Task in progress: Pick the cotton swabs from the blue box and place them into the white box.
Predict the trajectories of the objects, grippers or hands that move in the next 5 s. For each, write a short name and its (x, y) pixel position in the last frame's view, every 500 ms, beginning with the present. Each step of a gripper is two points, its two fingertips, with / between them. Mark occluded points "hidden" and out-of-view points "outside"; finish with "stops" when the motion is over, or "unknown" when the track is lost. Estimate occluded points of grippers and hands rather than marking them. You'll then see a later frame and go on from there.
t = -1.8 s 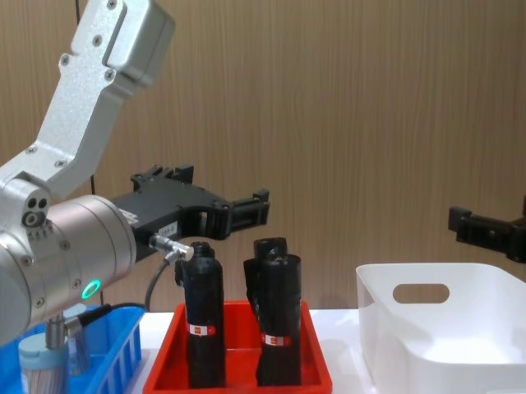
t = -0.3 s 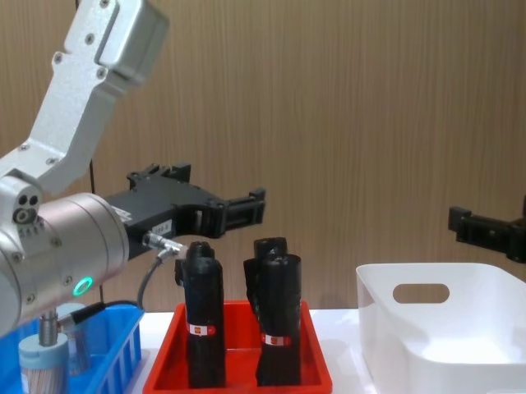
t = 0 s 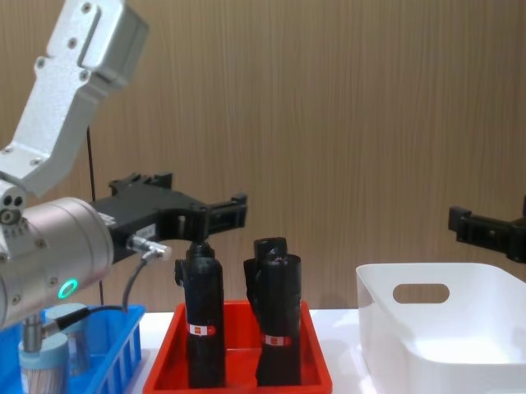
left gripper: (242, 211)/(167, 186) (190, 227)/(112, 209) (132, 258)/(51, 244) (83, 290)/(2, 277) (76, 311)/(3, 301) (70, 331)/(5, 324) (66, 349)/(9, 343) (73, 350)/(17, 343) (74, 351)/(18, 343) (77, 352)/(22, 345) (76, 350)/(33, 346)

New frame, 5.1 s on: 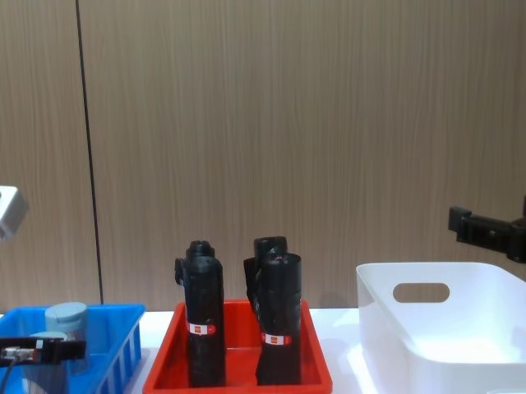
clear swab jar with blue lid: (44, 369) (53, 346) (61, 323) (70, 294) (85, 284) (124, 285) (177, 272) (219, 255) (240, 249) (249, 250) (258, 252)
left gripper: (76, 350)/(35, 346) (81, 325)/(42, 322) (86, 300)/(49, 298) (94, 270)/(57, 269) (110, 257)/(74, 254) (148, 257)/(115, 253) (195, 241)/(170, 240) (232, 223)/(211, 223) (251, 216)/(232, 216) (259, 216)/(242, 216) (267, 216)/(252, 215)

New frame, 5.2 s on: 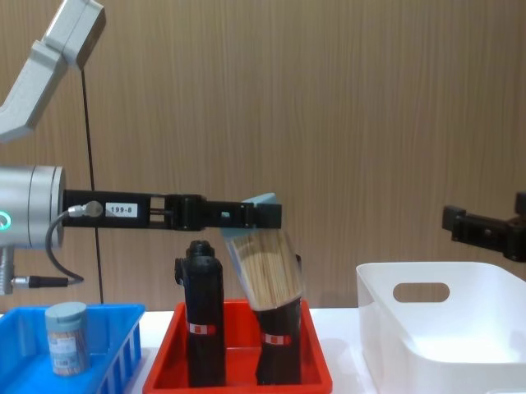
right gripper: (449, 218)/(521, 204) (428, 221)/(491, 206) (392, 238)/(443, 223) (357, 254)/(396, 240) (330, 259)/(369, 244) (303, 263)/(343, 248) (282, 268)/(321, 252) (265, 272)/(303, 257) (249, 277)/(285, 261) (242, 277)/(267, 265) (239, 274)/(257, 264)

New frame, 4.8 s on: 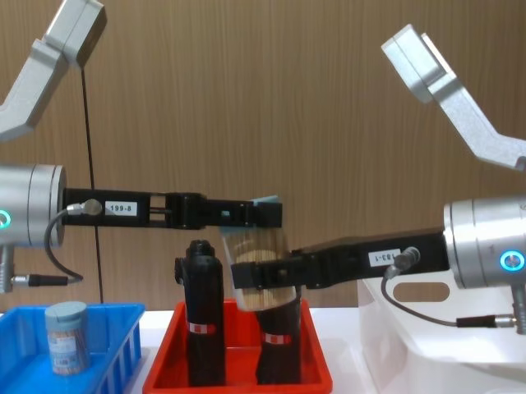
clear swab jar with blue lid: (257, 254) (252, 249) (257, 249) (292, 254) (352, 253) (396, 251) hidden hidden hidden hidden hidden
left gripper: (271, 215)/(256, 214) (273, 217)/(248, 214) (273, 217)/(247, 214) (273, 216)/(247, 214) (273, 216)/(247, 214) (273, 216)/(247, 214) (273, 216)/(247, 214) (273, 216)/(247, 214) (274, 219)/(248, 216) (275, 222)/(250, 218) (279, 231)/(250, 223)
right gripper: (241, 276)/(259, 266) (235, 271)/(253, 261) (241, 270)/(259, 261) (278, 275)/(296, 266) (338, 272)/(358, 264) (389, 273)/(413, 265) (413, 286)/(446, 272) (438, 298)/(478, 278) (439, 298)/(481, 277) (435, 297)/(478, 276) (430, 293)/(476, 271)

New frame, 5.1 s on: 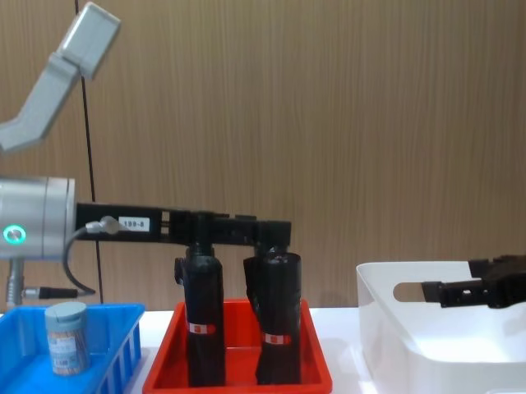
left gripper: (280, 234)/(249, 225) (287, 250)/(245, 234) (288, 257)/(238, 232) (284, 246)/(225, 219) (279, 235)/(213, 206) (271, 217)/(198, 189) (266, 208)/(191, 180) stops
right gripper: (428, 291)/(475, 270) (425, 271)/(482, 250) (440, 238)/(509, 222) (446, 229)/(516, 215) (453, 221)/(524, 208) (455, 219)/(524, 207) (455, 219)/(524, 207) (453, 219)/(524, 206) (442, 222)/(512, 207) (417, 231)/(478, 213) (384, 245)/(434, 225)

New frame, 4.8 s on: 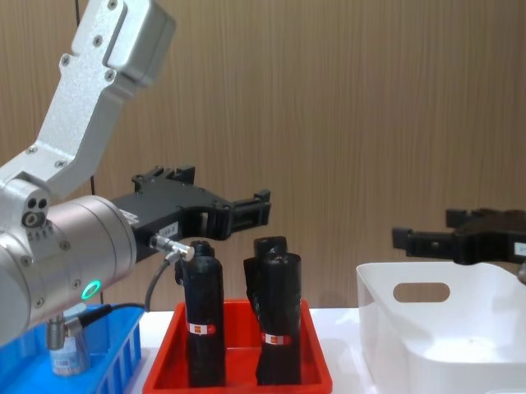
right gripper: (399, 238)/(452, 219) (363, 256)/(407, 235) (331, 275)/(369, 251) (306, 286)/(343, 260) (294, 286)/(331, 261) (286, 284)/(323, 260) (282, 284)/(318, 262) (276, 285)/(313, 264) (272, 287)/(308, 266) (267, 288)/(296, 267) (264, 288)/(288, 268)

